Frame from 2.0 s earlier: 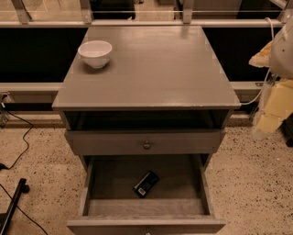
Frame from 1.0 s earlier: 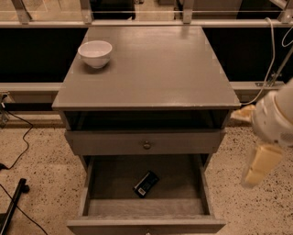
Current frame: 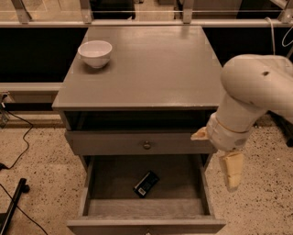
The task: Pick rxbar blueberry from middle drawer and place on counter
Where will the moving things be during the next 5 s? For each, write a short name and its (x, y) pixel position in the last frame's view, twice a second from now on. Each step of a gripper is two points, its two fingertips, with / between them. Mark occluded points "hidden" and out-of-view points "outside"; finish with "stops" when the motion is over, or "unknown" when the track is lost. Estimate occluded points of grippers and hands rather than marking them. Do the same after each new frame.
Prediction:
robot gripper with yellow fingers: (191, 138)/(232, 190) (182, 151)/(231, 191) (172, 155)/(222, 189) (161, 160)/(214, 190) (159, 162)/(209, 193) (157, 165)/(205, 197) (149, 170)/(196, 198) (139, 173)/(184, 195) (131, 176)/(173, 196) (130, 180)/(170, 199) (135, 183)/(171, 203)

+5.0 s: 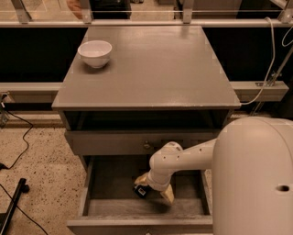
dark blue snack bar: (146, 185) (146, 185) (146, 185) (146, 185) (146, 185) (146, 185) (146, 185) (149, 186) (153, 189) (153, 187) (151, 183)
robot gripper with yellow fingers: (135, 183)/(171, 203) (138, 180)/(172, 204) (138, 179)/(171, 204) (138, 179)/(170, 205) (137, 182)/(168, 207) (136, 182)/(168, 207) (137, 184)/(165, 206) (140, 186)/(164, 205) (146, 191)/(159, 201) (145, 189)/(157, 200) (142, 185)/(153, 196)

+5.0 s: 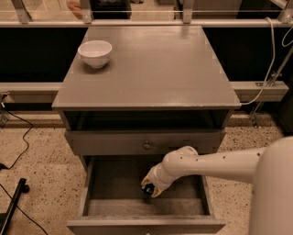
dark blue snack bar: (151, 183) (147, 181) (157, 176) (173, 166) (191, 145) (193, 135) (192, 134) (187, 117) (185, 100) (182, 81) (175, 72)
robot gripper with yellow fingers: (142, 185)/(153, 196) (137, 182)/(147, 196) (149, 178)/(158, 192) (167, 169)/(175, 183) (185, 151)/(192, 165) (188, 140)/(196, 154) (188, 140)/(195, 153) (184, 126)/(191, 138) (183, 109)/(191, 122) (178, 88)/(189, 100) (171, 77)/(183, 88)

